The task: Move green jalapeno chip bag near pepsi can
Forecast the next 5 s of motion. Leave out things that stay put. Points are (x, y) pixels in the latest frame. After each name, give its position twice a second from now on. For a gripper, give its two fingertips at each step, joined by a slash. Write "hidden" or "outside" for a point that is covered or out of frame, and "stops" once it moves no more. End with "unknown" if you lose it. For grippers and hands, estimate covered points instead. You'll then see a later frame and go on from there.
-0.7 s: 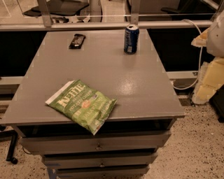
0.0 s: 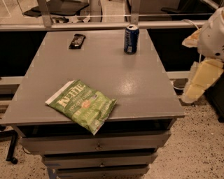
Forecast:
green jalapeno chip bag: (82, 106) (82, 106) (82, 106) (82, 106) (82, 106) (82, 106) (81, 104) (85, 98) (99, 87) (109, 80) (116, 77)
robot gripper: (187, 101)/(183, 43) (149, 102)/(152, 49) (127, 106)/(133, 57) (112, 112)/(119, 65) (97, 119)/(106, 73) (93, 122)/(103, 81) (94, 114)/(100, 91) (98, 101)/(100, 92) (108, 86)/(111, 78) (115, 76)/(118, 69) (122, 73)/(125, 66)

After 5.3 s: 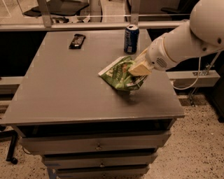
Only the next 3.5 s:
green jalapeno chip bag: (123, 74) (131, 67) (140, 60) (143, 57) (143, 56) (142, 57) (141, 62) (141, 62)
robot gripper: (129, 71)/(132, 64) (139, 65)/(142, 59) (148, 58)/(151, 54) (152, 55)/(155, 51) (152, 55)/(155, 51) (150, 58)/(154, 50) (146, 66)/(155, 45) (150, 61)/(162, 39)

